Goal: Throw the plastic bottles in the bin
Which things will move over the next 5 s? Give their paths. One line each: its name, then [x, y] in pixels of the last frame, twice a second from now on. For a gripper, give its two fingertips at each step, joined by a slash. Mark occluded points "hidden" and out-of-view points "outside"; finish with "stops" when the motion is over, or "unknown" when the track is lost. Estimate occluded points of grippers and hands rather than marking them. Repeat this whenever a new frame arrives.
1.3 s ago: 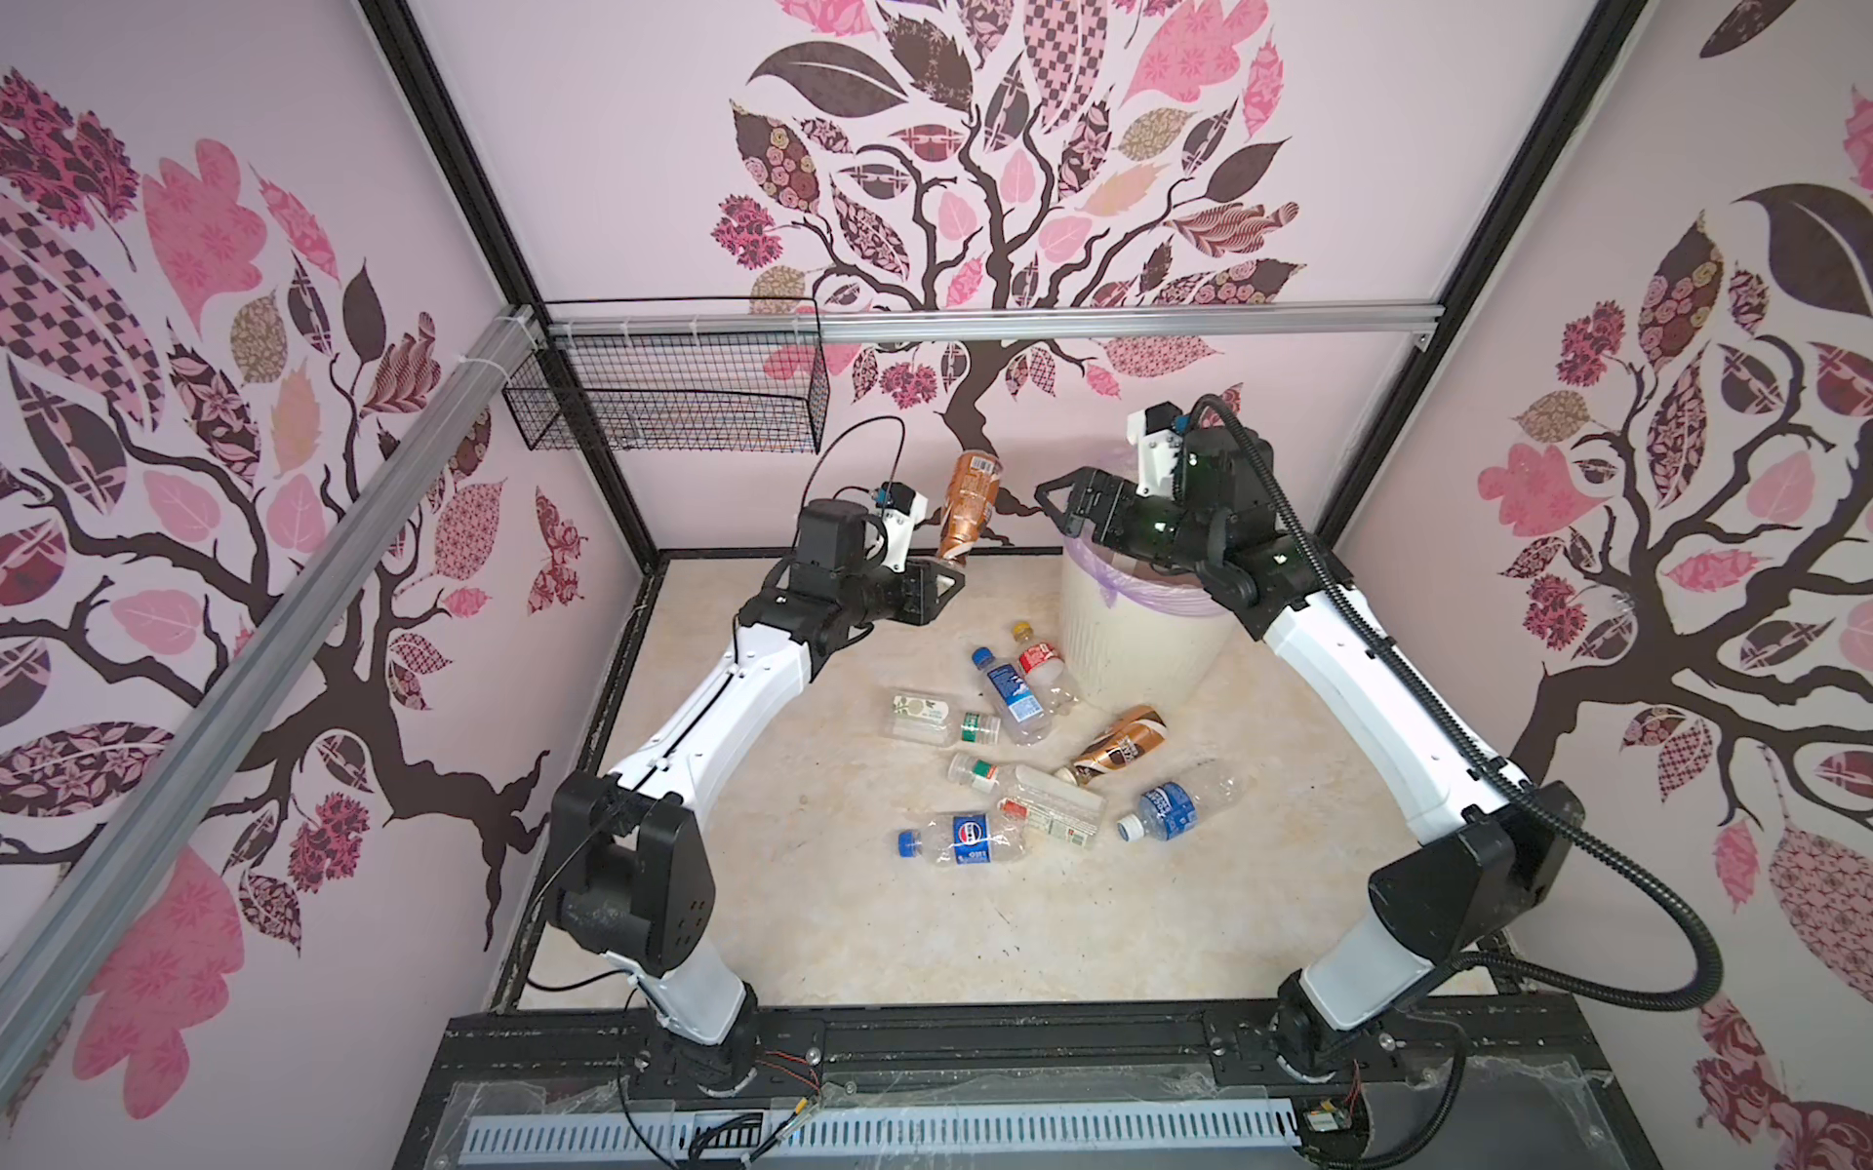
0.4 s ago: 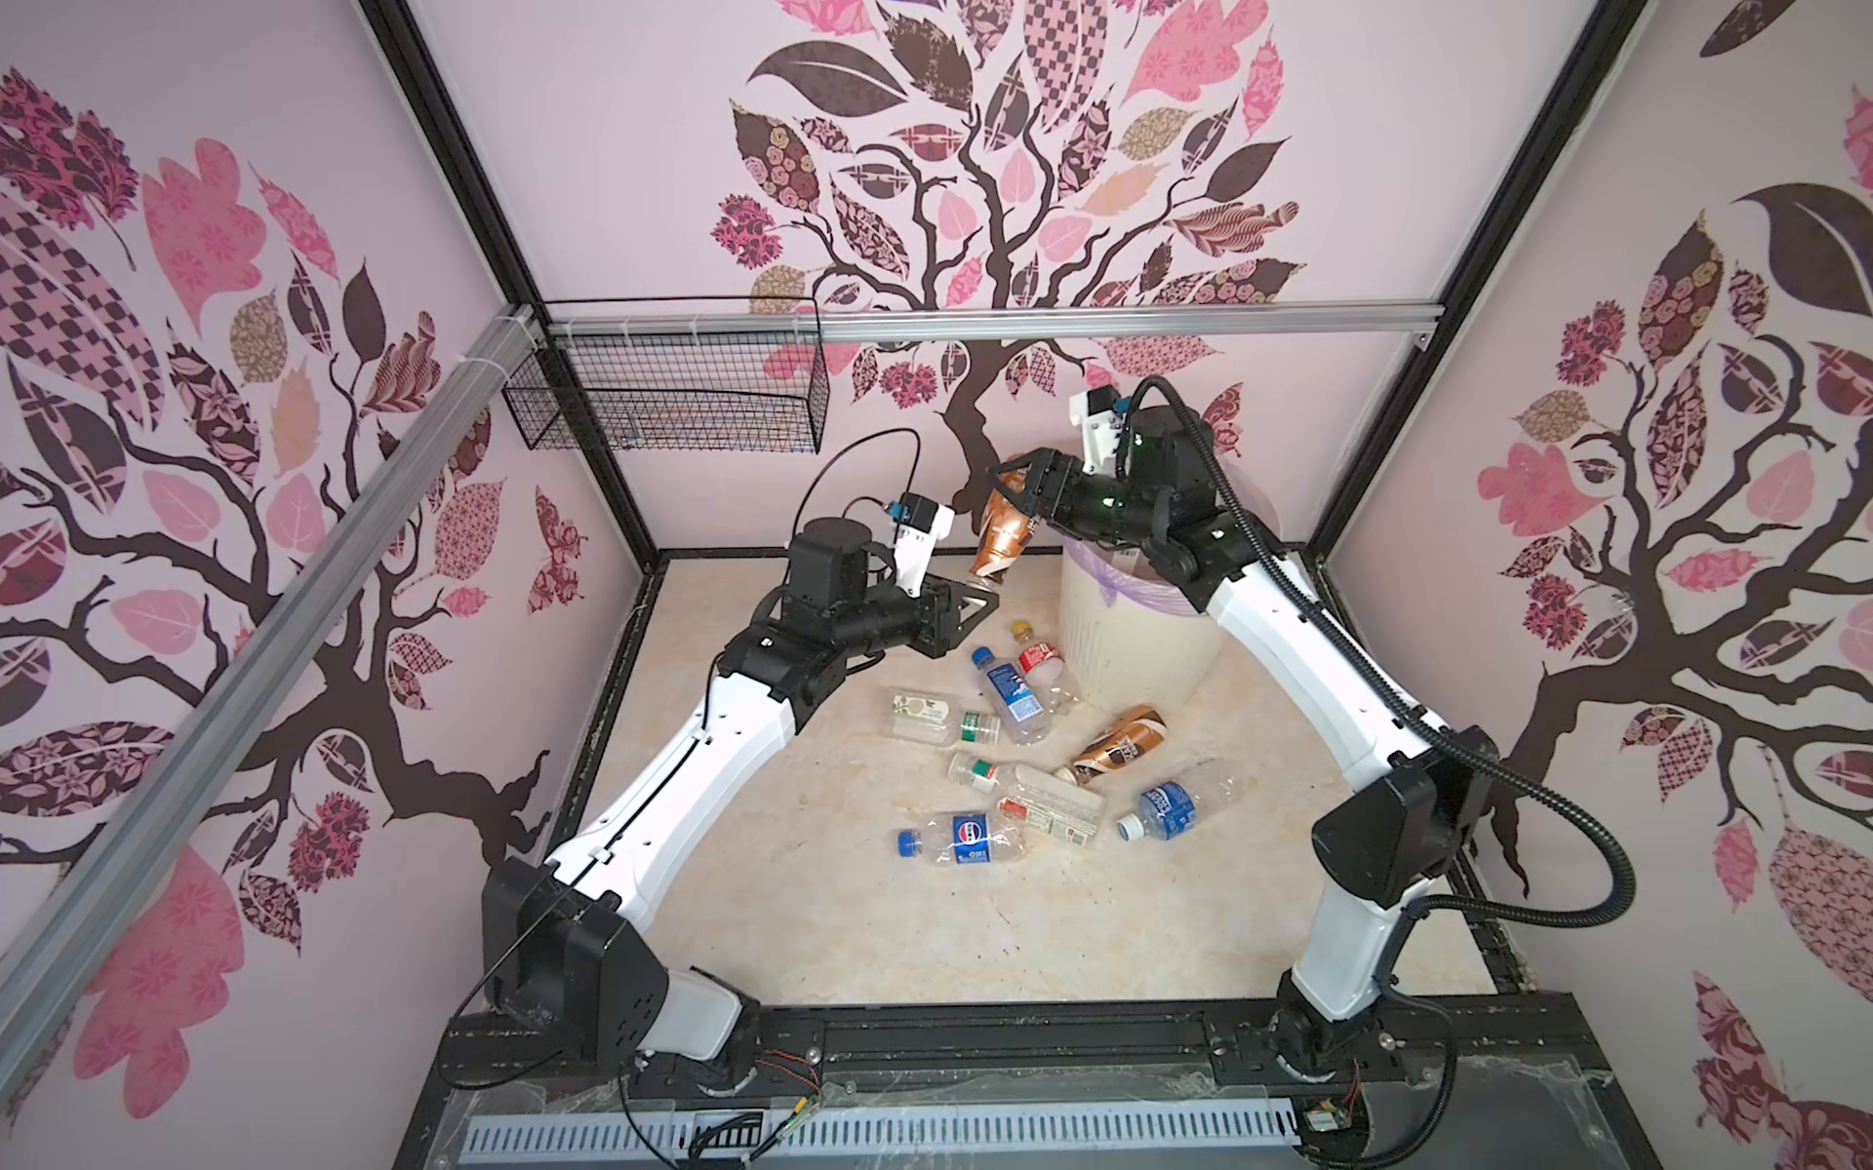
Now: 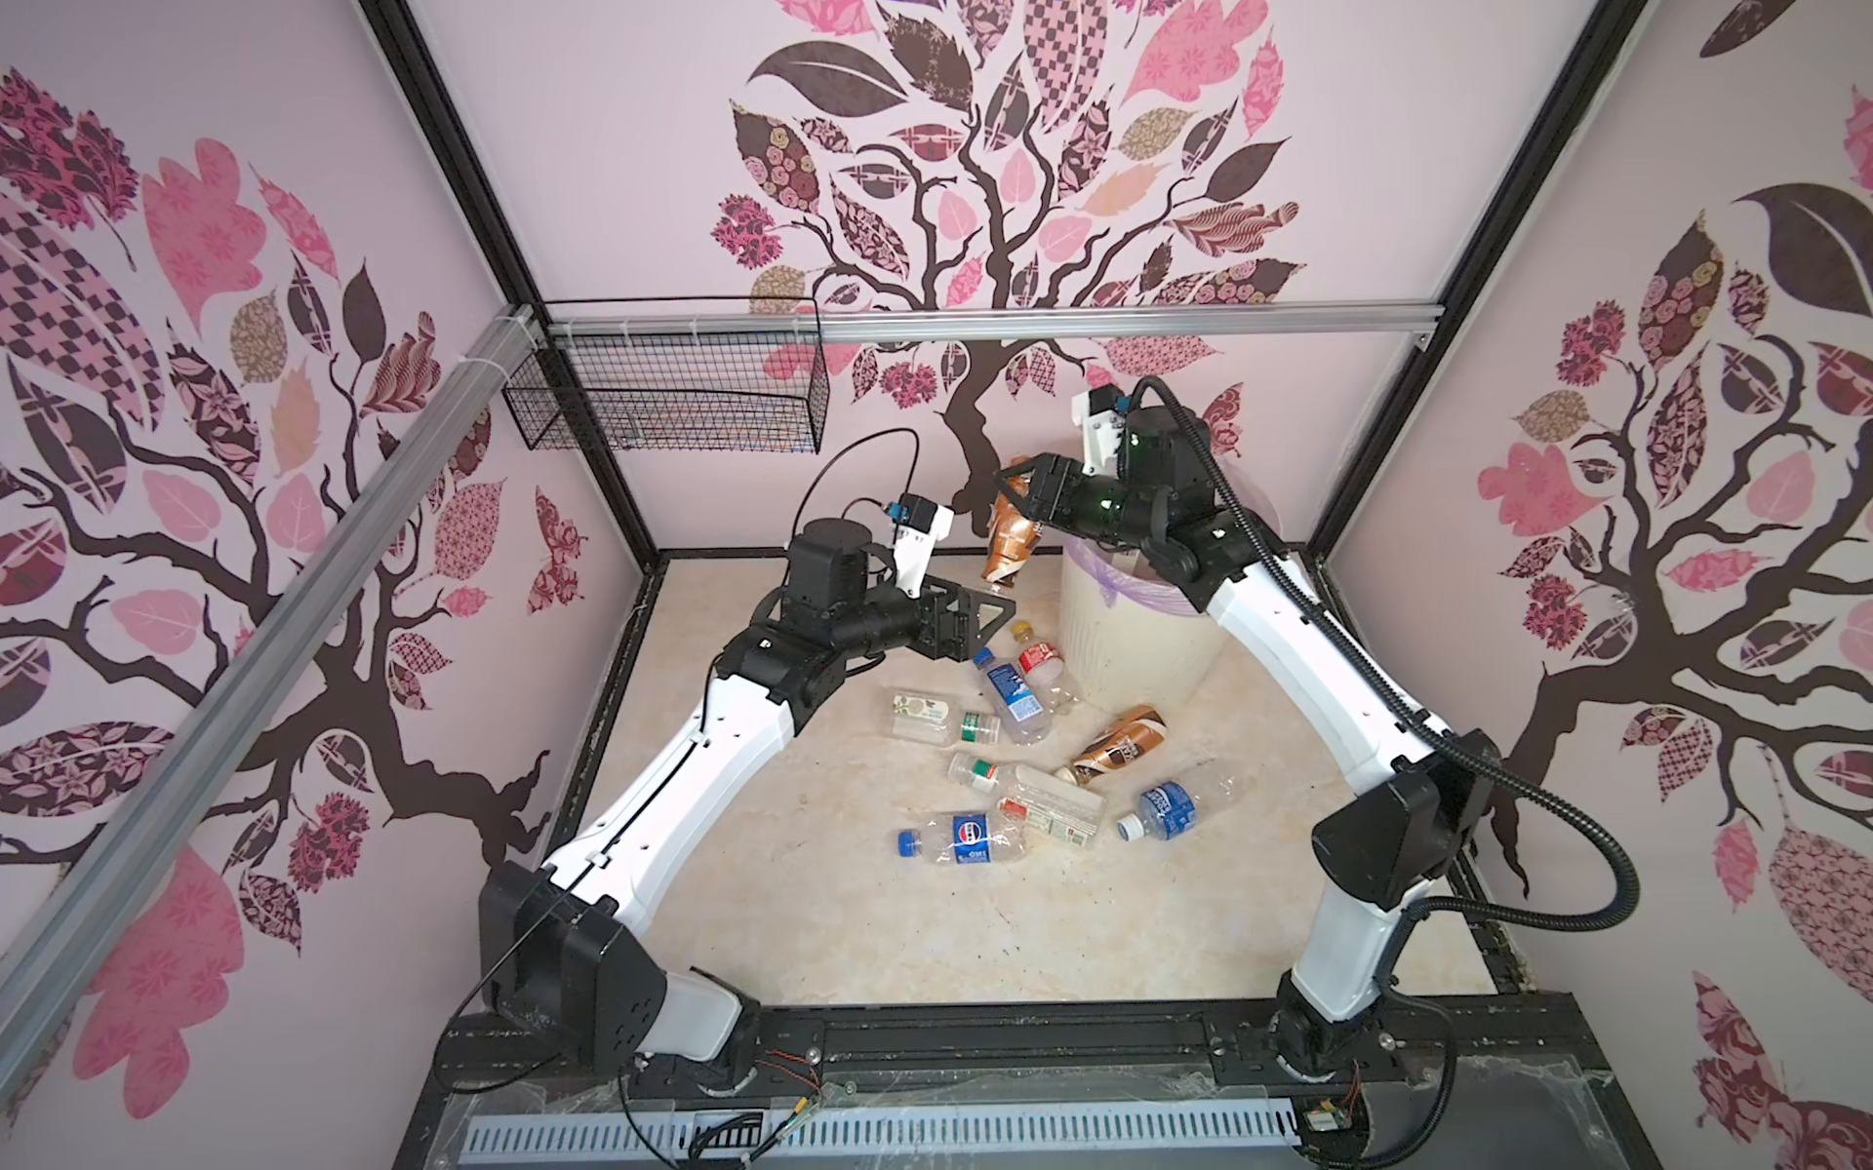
small clear bottle with green neck: [939, 720] [939, 720] [939, 720] [939, 720] [939, 720] [950, 665] [960, 611] [972, 562] [988, 536] [999, 527] [1034, 524]
robot's left gripper: [961, 589]/[1013, 608] [913, 587]/[981, 599] [870, 646]/[940, 638] [868, 706]/[931, 677] [876, 741]/[925, 694] [892, 745]/[932, 704] [885, 674]/[911, 648] [943, 530]/[974, 506] [957, 516]/[989, 491] [962, 513]/[1005, 473] [896, 480]/[949, 429]
robot's right gripper: [999, 475]/[1027, 487] [1269, 302]/[1322, 314] [1150, 437]/[1235, 439] [1158, 439]/[1245, 443] [1117, 494]/[1198, 492] [1109, 499]/[1188, 495] [1074, 522]/[1146, 511] [1021, 567]/[1078, 552] [993, 583]/[1032, 570] [997, 581]/[1019, 572] [1094, 501]/[1123, 497]

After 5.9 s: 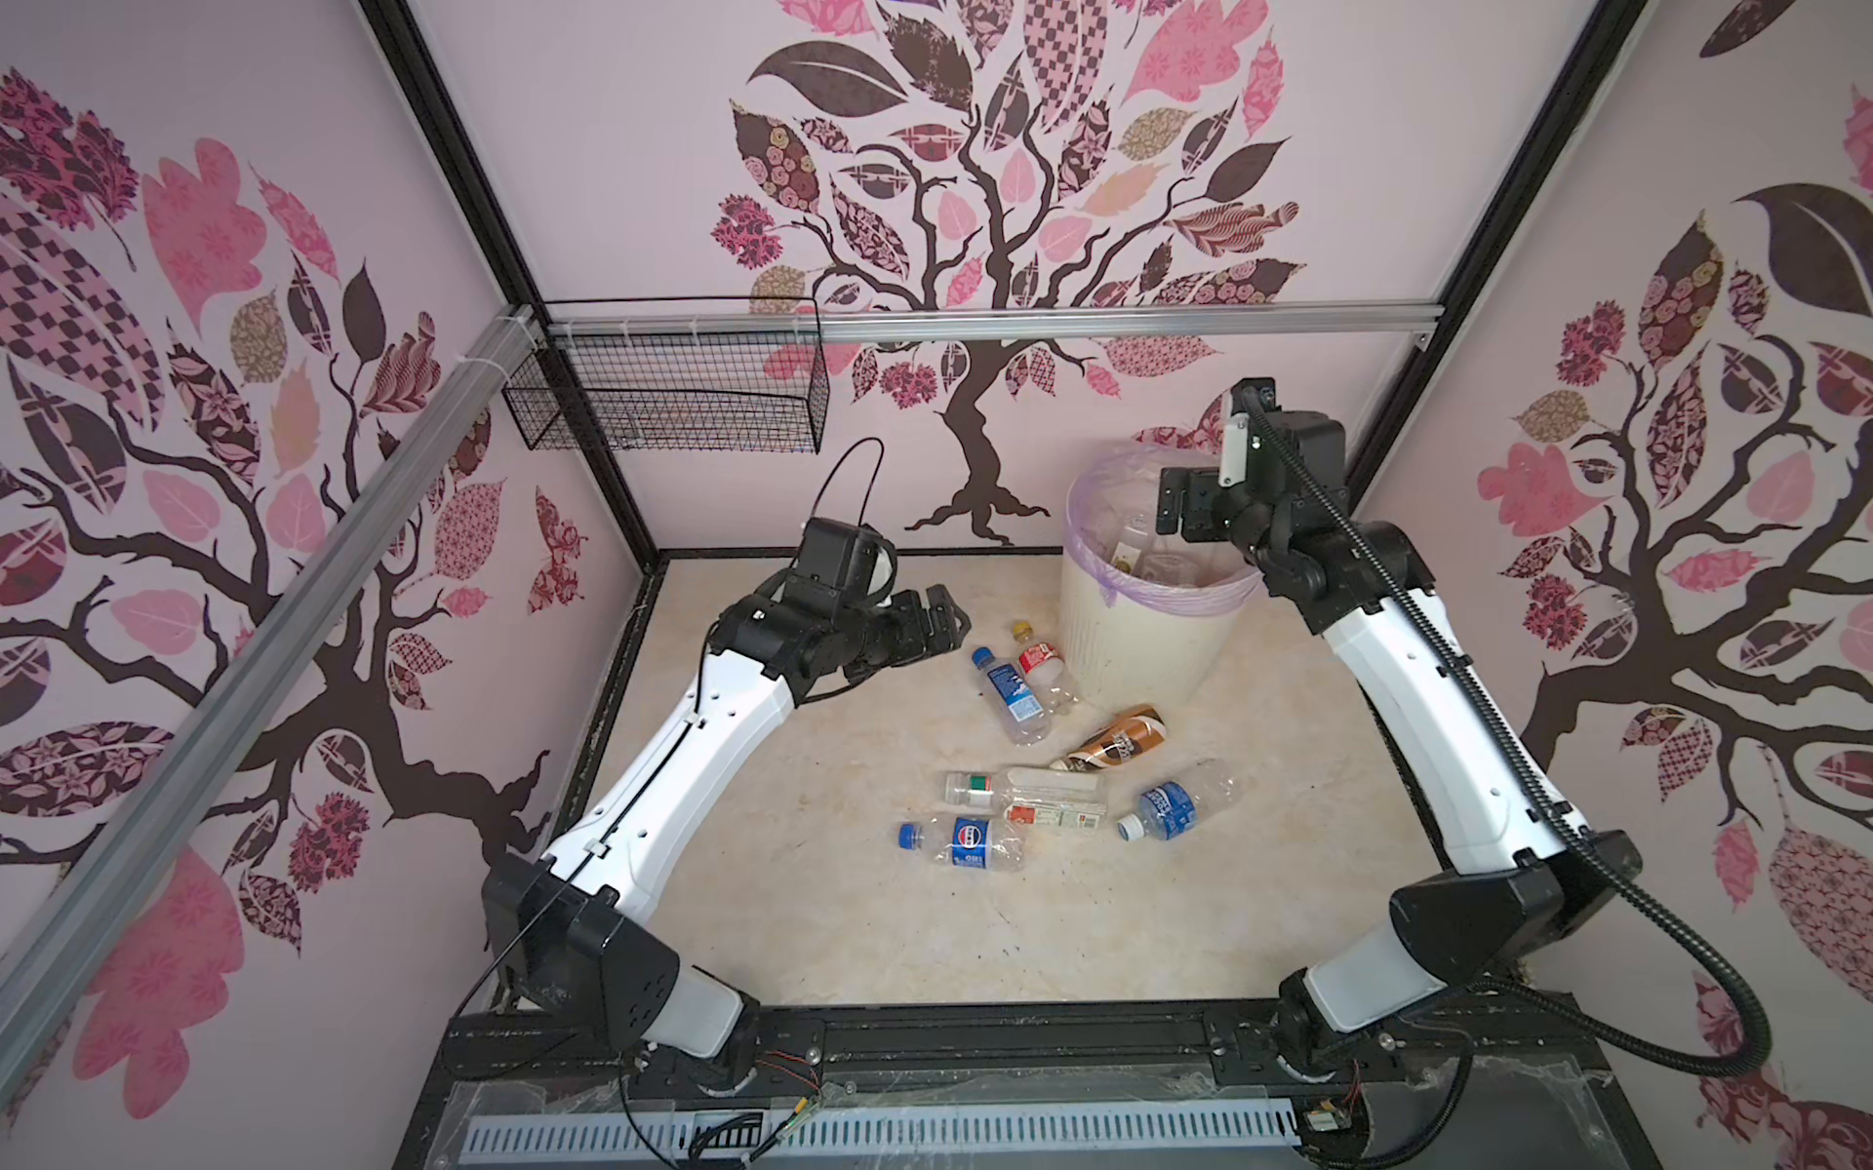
Pepsi bottle with blue cap: [966, 842] [966, 842] [966, 842] [966, 842] [966, 842] [957, 842] [946, 734] [1098, 505] [1250, 351] hidden hidden
robot's left gripper: [899, 648]/[967, 624] [915, 749]/[986, 739] [825, 727]/[878, 683] [820, 701]/[851, 645] [819, 701]/[849, 645] [818, 706]/[847, 649] [808, 696]/[838, 641] [864, 591]/[899, 556] [929, 624]/[979, 600] [925, 694]/[990, 688] [946, 745]/[1011, 773]
robot's right gripper: [1161, 482]/[1248, 478] [1118, 532]/[1203, 518] [1011, 738]/[1073, 683] [996, 868]/[1038, 799] [973, 877]/[1007, 821] [968, 876]/[998, 827] [949, 848]/[974, 810] [1059, 487]/[1111, 475] [1163, 443]/[1236, 443] [1163, 443]/[1252, 446] [1085, 613]/[1160, 602]

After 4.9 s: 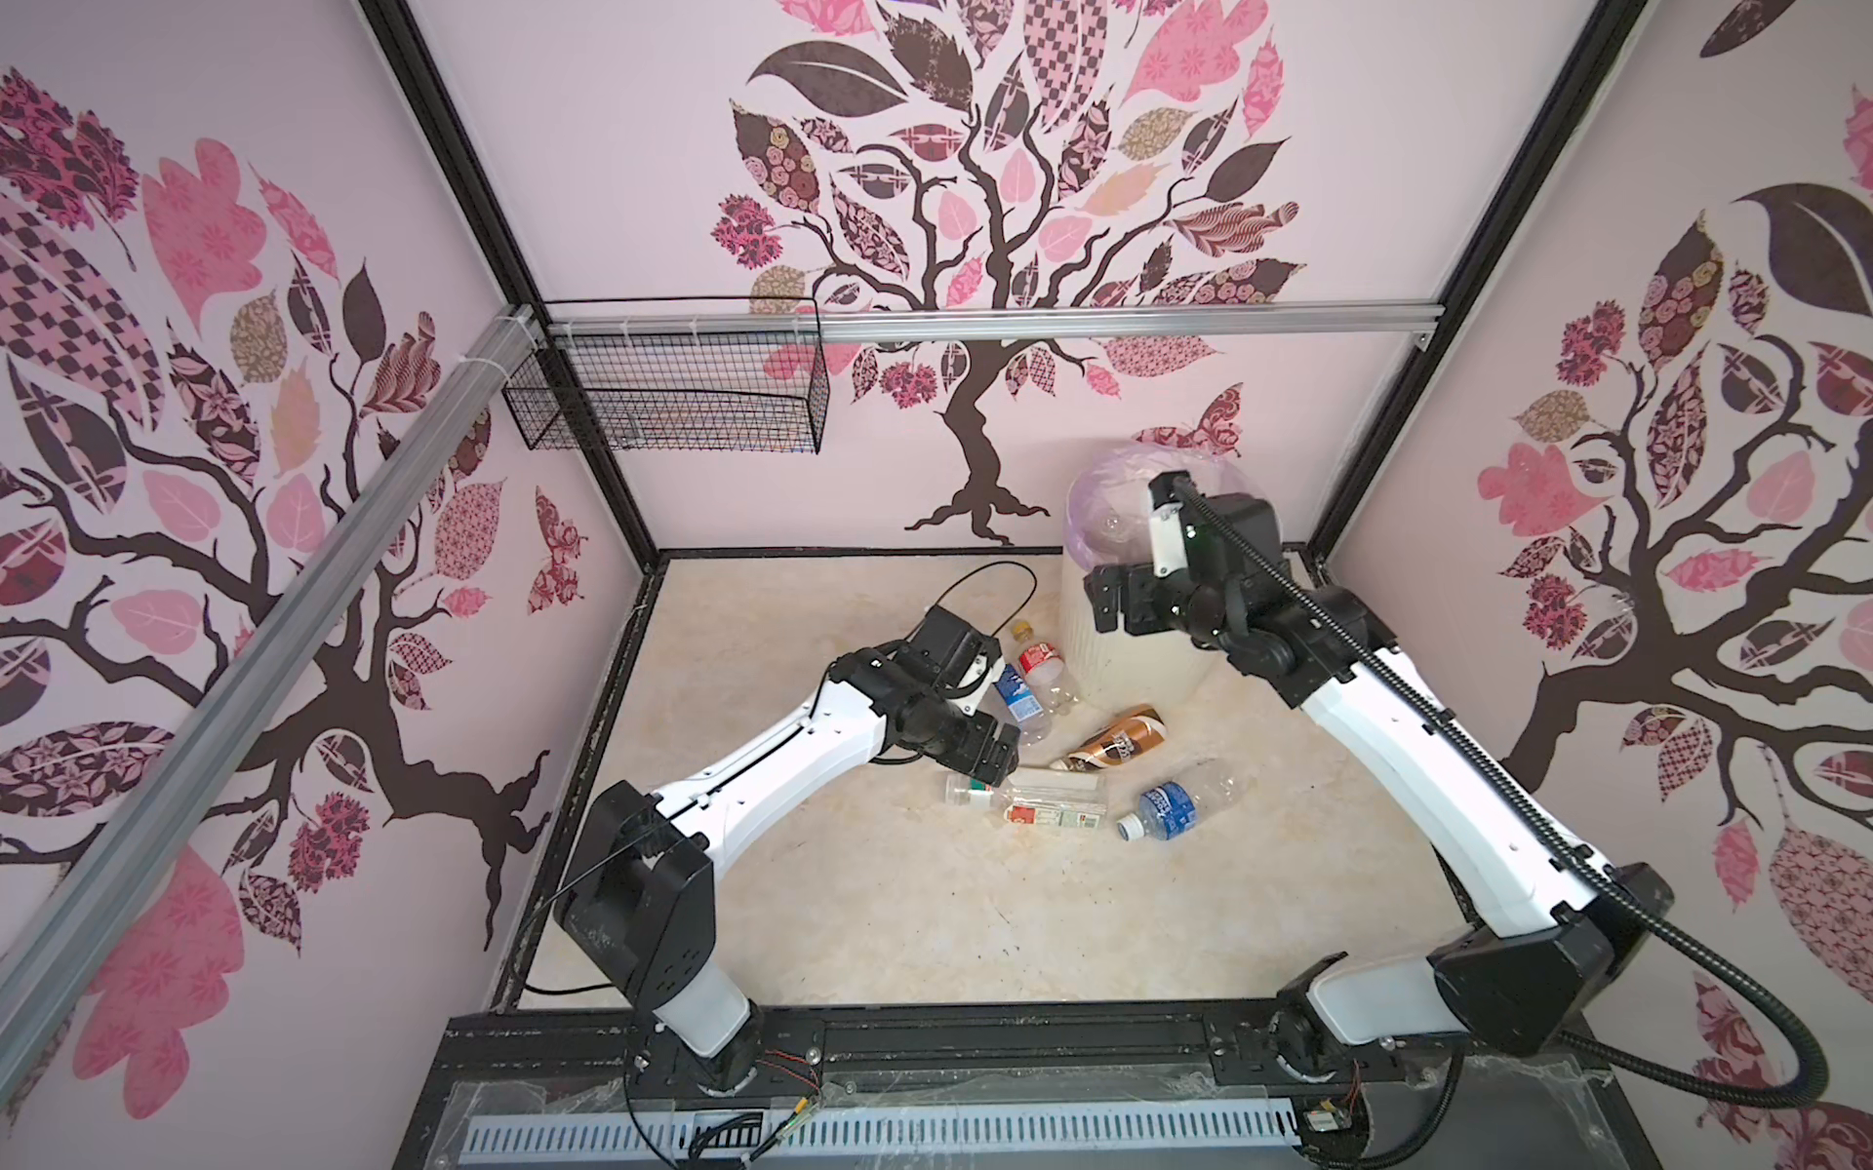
large clear bottle with green neck: [1030, 796] [1030, 796] [1028, 797] [1028, 762] [1029, 701] [1033, 643] [1062, 635] [1068, 632] [1083, 608] [1215, 439] [1243, 408]
robot's left gripper: [948, 739]/[1013, 765] [983, 759]/[1041, 801] [1005, 759]/[1056, 806] [1012, 781]/[1054, 824] [1009, 770]/[1042, 797] [1023, 621]/[1061, 638] [1060, 611]/[1093, 628] [1071, 612]/[1106, 631] [1048, 595]/[1101, 623] [996, 557]/[1062, 591] [980, 566]/[1049, 593]
robot's right gripper: [1089, 581]/[1167, 570] [1143, 600]/[1223, 596] [1199, 573]/[1284, 579] [1197, 569]/[1277, 578] [1192, 565]/[1270, 575] [1128, 568]/[1181, 578] [1067, 556]/[1105, 560] [1065, 546]/[1087, 548] [1080, 516]/[1109, 521] [1287, 283]/[1343, 298] [1171, 433]/[1251, 443]

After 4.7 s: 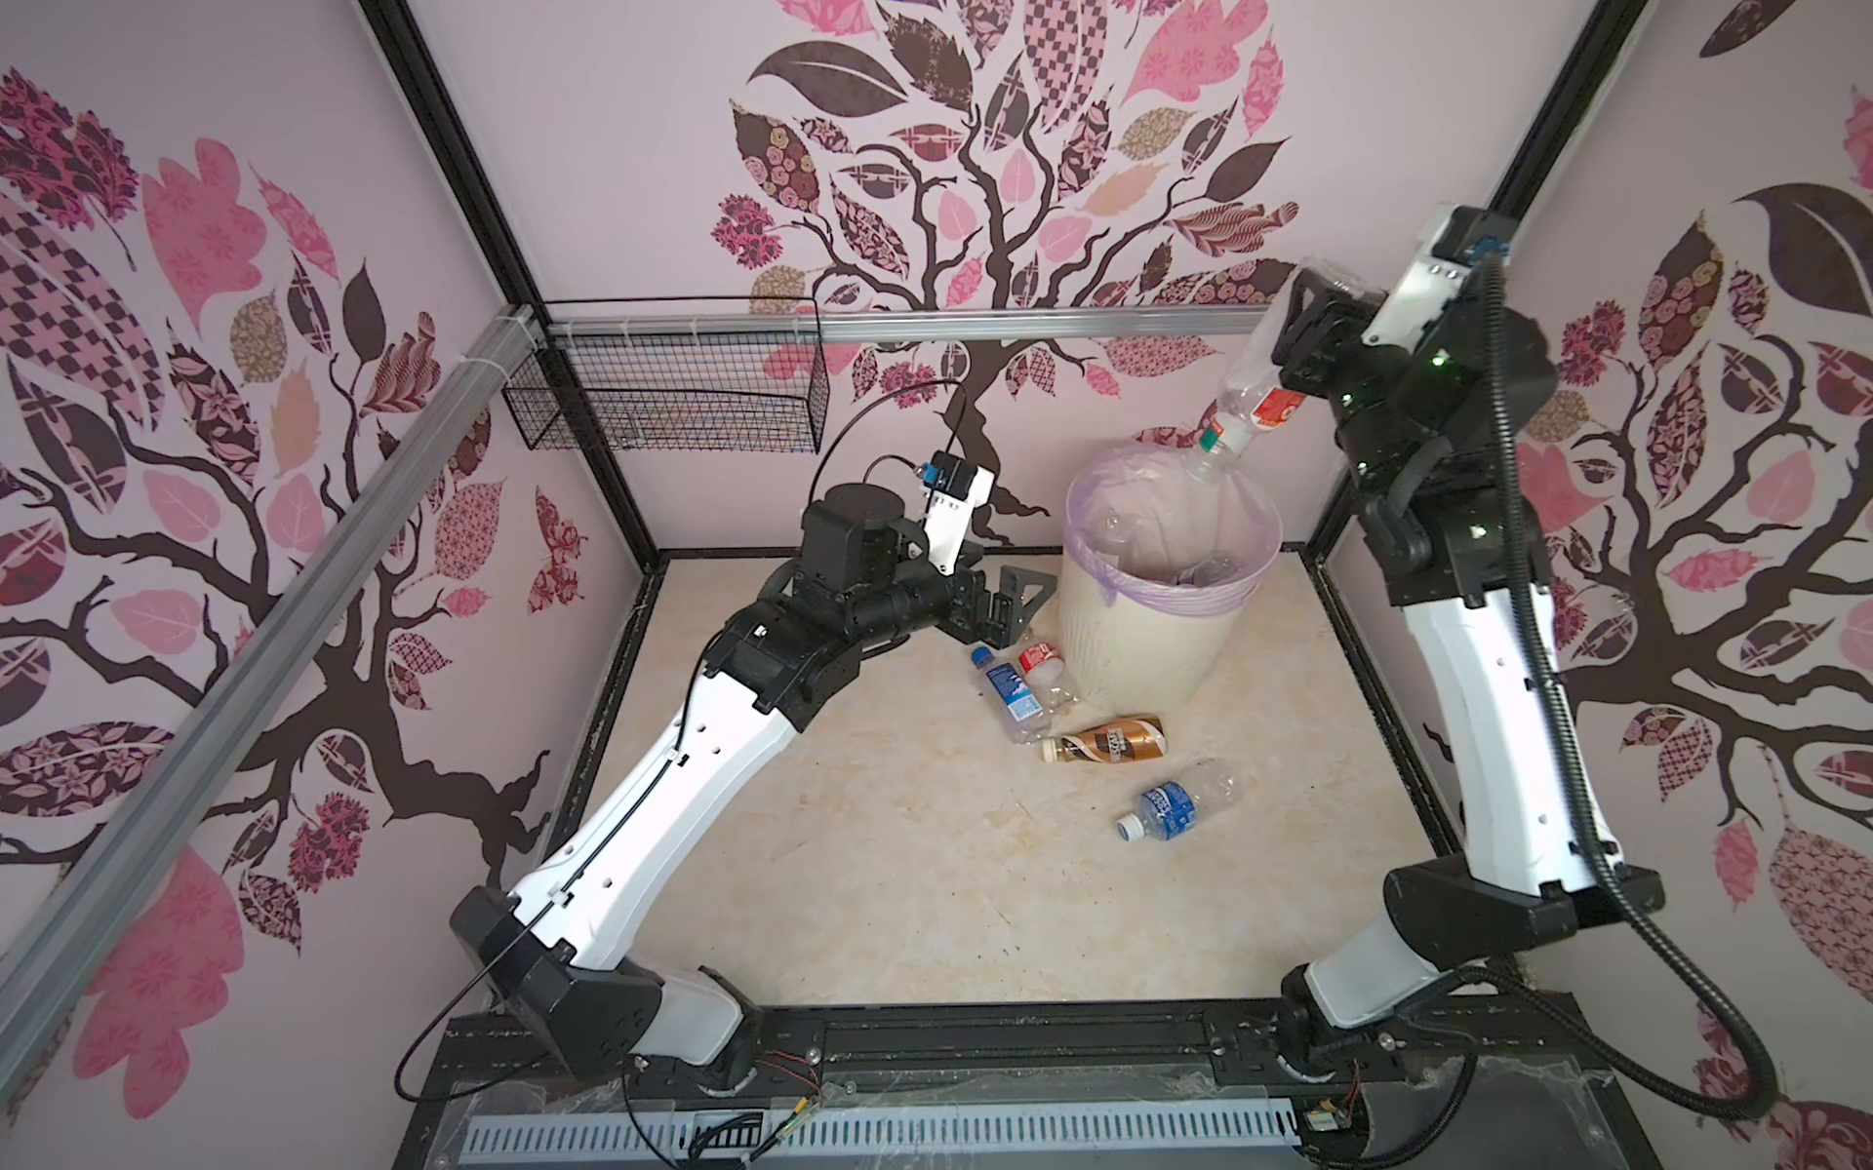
large clear bottle with green neck: [1267, 371] [1226, 433] [1185, 494] [1144, 556] [1144, 556] [1144, 556] [1144, 556] [1144, 556] hidden hidden hidden
blue-label bottle with white cap: [1179, 801] [1179, 801] [1179, 801] [1179, 801] [1179, 801] [1177, 804] [1163, 723] [1106, 628] [1085, 594] [1086, 591] [1128, 530]
robot's left gripper: [984, 552]/[1053, 584] [984, 600]/[1052, 626] [1065, 700]/[1129, 745] [1109, 765]/[1162, 823] [1160, 776]/[1205, 835] [1159, 797]/[1191, 833] [1146, 737]/[1184, 768] [1062, 606]/[1104, 621] [1068, 604]/[1109, 617] [1068, 602]/[1108, 616] [1043, 587]/[1109, 612]
robot's right gripper: [1294, 279]/[1354, 295] [1186, 406]/[1270, 417] [1290, 470]/[1383, 496] [1383, 527]/[1464, 577] [1381, 555]/[1451, 610] [1383, 555]/[1446, 612] [1351, 553]/[1410, 604] [1206, 553]/[1254, 580] [1086, 569]/[1122, 587] [1067, 549]/[1091, 564] [1079, 496]/[1101, 510]

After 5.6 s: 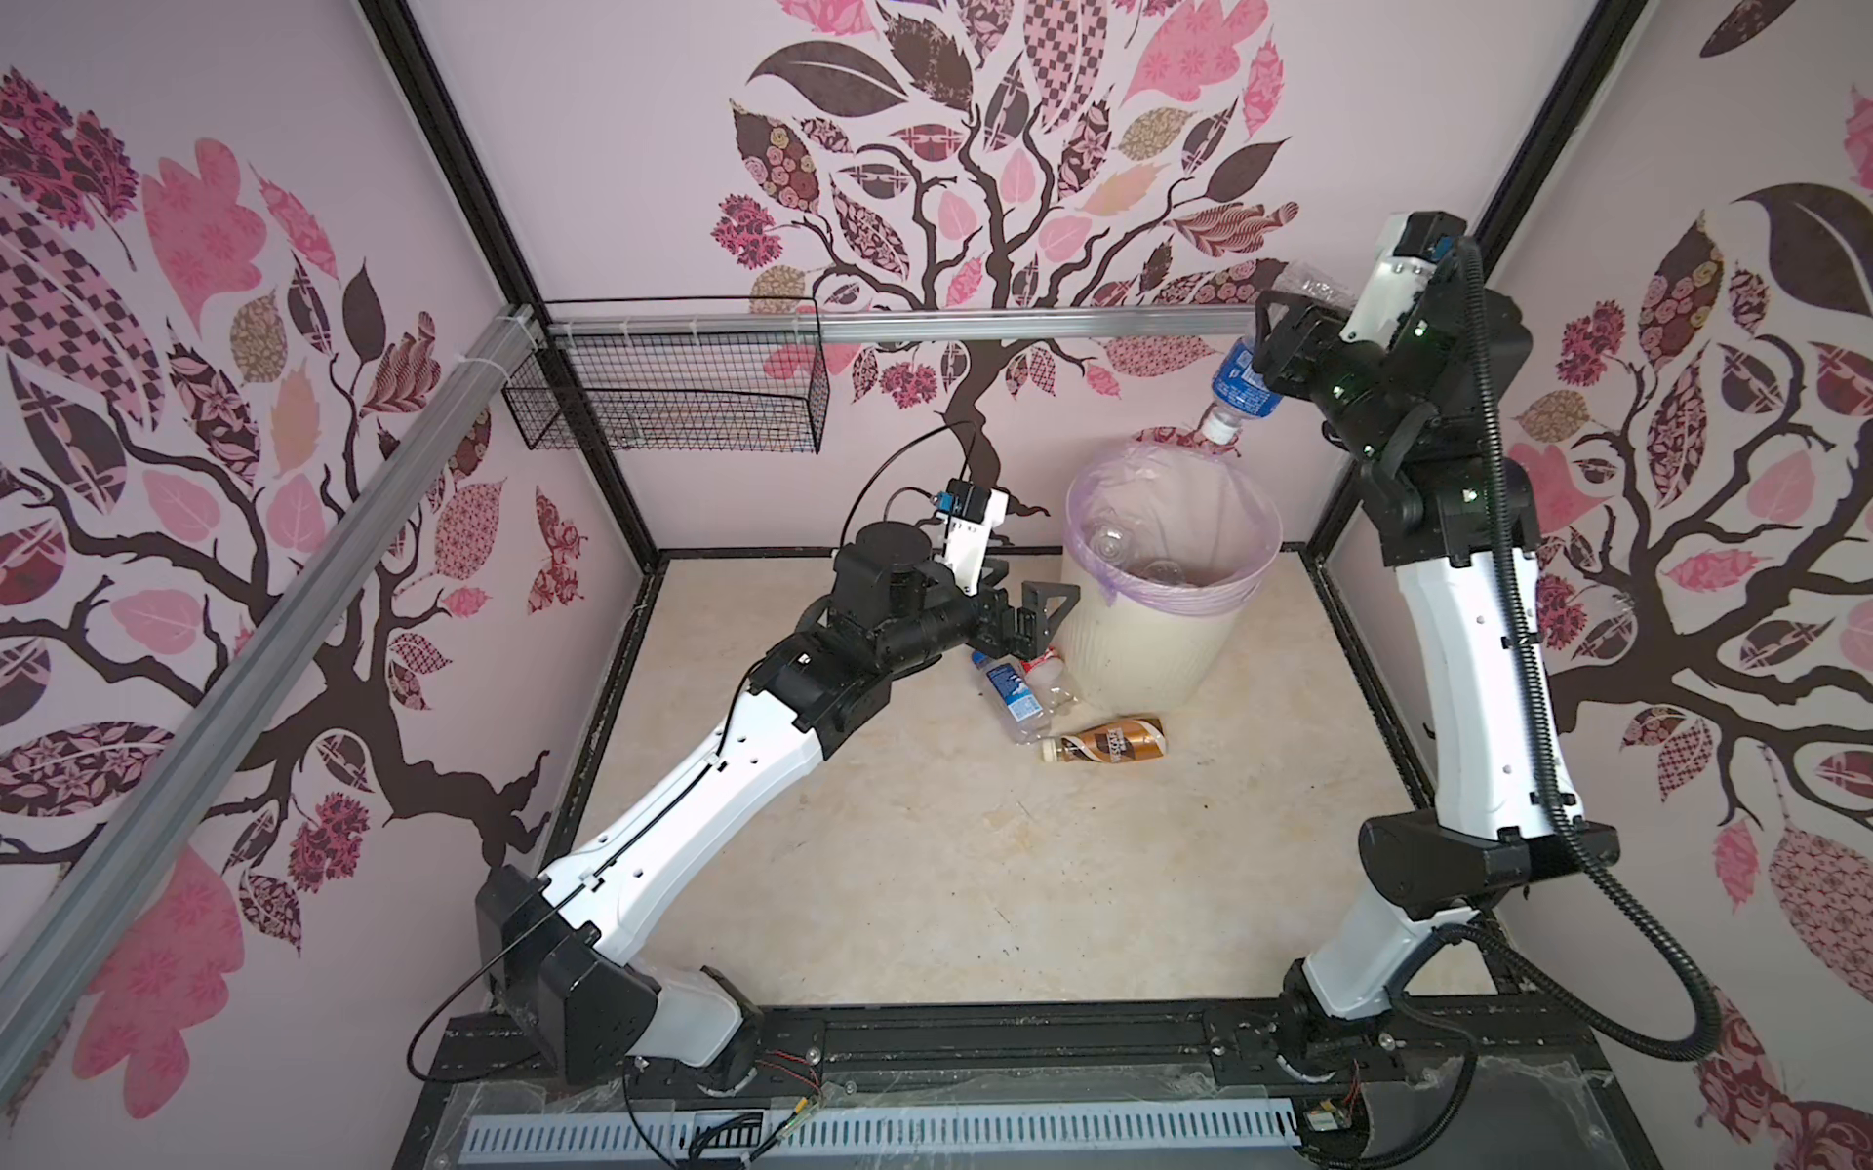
blue-label bottle with white cap: [1264, 357] [1127, 552] stops
brown coffee bottle: [1106, 743] [1106, 743] [1106, 743] [1106, 743] [1106, 743] [1104, 743] [1074, 751] [1036, 764] [1028, 767] stops
robot's left gripper: [1009, 567]/[1077, 593] [1007, 578]/[1073, 602] [981, 624]/[1048, 636] [952, 720]/[1015, 713] [953, 741]/[1015, 729] [938, 758]/[995, 741] [928, 753]/[984, 732] [898, 758]/[952, 729] stops
robot's right gripper: [1260, 299]/[1307, 312] [1178, 459]/[1252, 473] [1212, 442]/[1294, 458] [1155, 678]/[1227, 690] [1127, 742]/[1191, 756] [1113, 738]/[1175, 749] [1066, 751]/[1127, 753] [1047, 762]/[1112, 753] [1038, 779]/[1098, 749] [1032, 811]/[1073, 784] [1032, 801]/[1064, 780]

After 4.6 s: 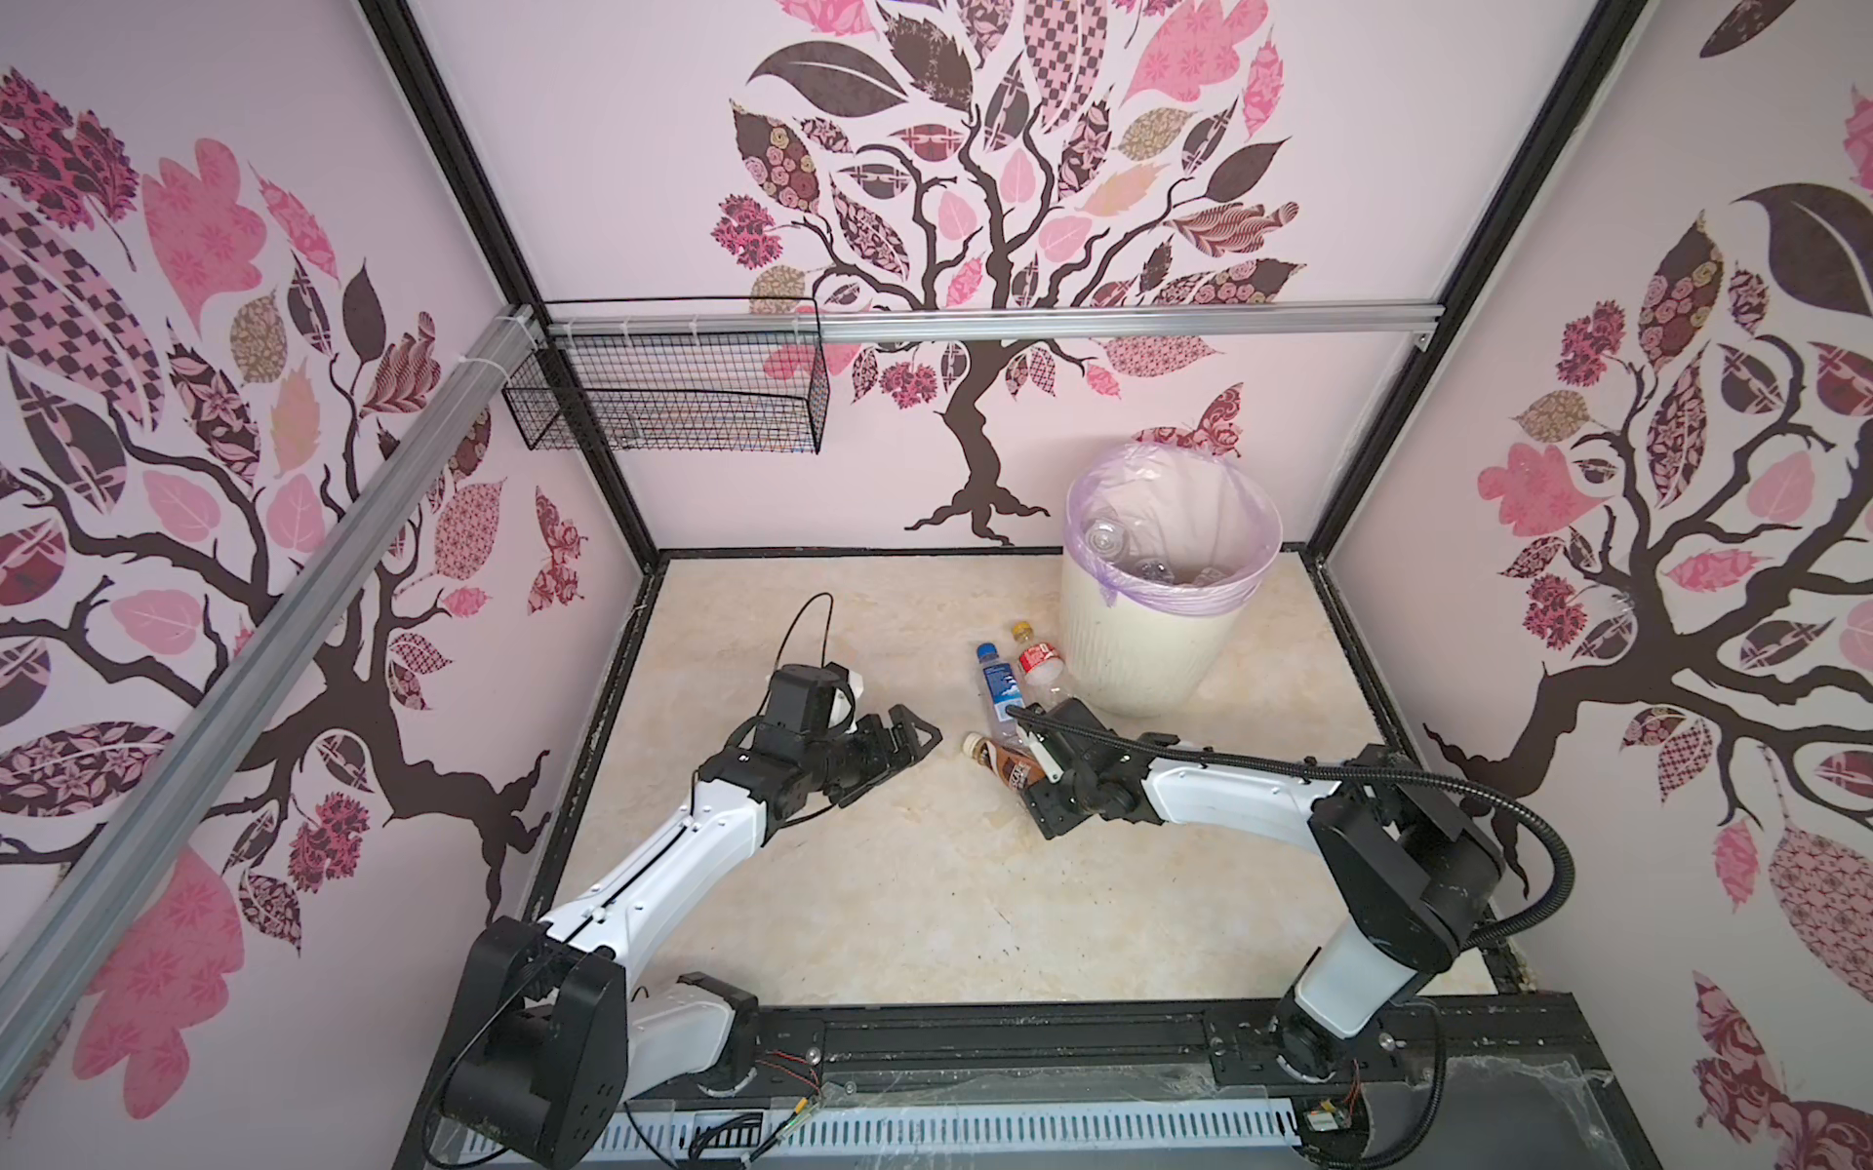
brown coffee bottle: [1018, 769] [1018, 752] [1013, 608] [1201, 363] [1164, 511] [1169, 531] [1174, 547] stops
robot's left gripper: [890, 770]/[940, 738] [890, 770]/[940, 738] [901, 687]/[951, 663] [922, 615]/[969, 598] [921, 628]/[968, 610] [914, 653]/[959, 627] [859, 700]/[891, 653] [850, 728]/[878, 677] stops
robot's right gripper: [1031, 809]/[1072, 783] [1030, 796]/[1063, 776] [1019, 661]/[1057, 643] [1200, 380]/[1258, 379] [1147, 493]/[1231, 489] [1139, 501]/[1226, 496] [1002, 682]/[1072, 647] [982, 730]/[1041, 694] [987, 698]/[1040, 670] [988, 708]/[1032, 682] [988, 714]/[1023, 692]

